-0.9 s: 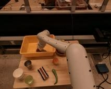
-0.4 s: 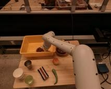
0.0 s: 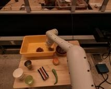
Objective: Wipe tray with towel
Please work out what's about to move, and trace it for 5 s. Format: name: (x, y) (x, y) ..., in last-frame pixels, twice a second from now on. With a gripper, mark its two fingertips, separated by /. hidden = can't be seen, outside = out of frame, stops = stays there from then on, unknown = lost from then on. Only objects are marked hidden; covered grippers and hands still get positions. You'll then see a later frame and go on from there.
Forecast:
gray towel: (49, 47) (45, 45) (41, 47) (42, 50) (44, 48) (45, 45) (44, 45) (42, 49) (44, 50) (49, 47) (48, 45)
robot's right gripper: (48, 48)/(48, 48) (45, 44)/(44, 44) (40, 47)/(40, 47) (42, 52)/(41, 52) (47, 50)/(47, 51) (47, 45)/(46, 45) (43, 44)/(42, 45) (42, 49)/(41, 50) (45, 52)/(44, 53) (49, 48)/(49, 48) (47, 44)/(46, 44)

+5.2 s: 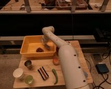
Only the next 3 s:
gray towel: (46, 45) (40, 49) (44, 47) (49, 45) (48, 43) (44, 44) (41, 48)
robot's right gripper: (44, 45)/(44, 45) (40, 50)/(40, 50) (45, 52)/(44, 52) (49, 47)/(49, 47) (47, 42)/(46, 42) (43, 45)/(43, 45) (42, 50)/(42, 51)

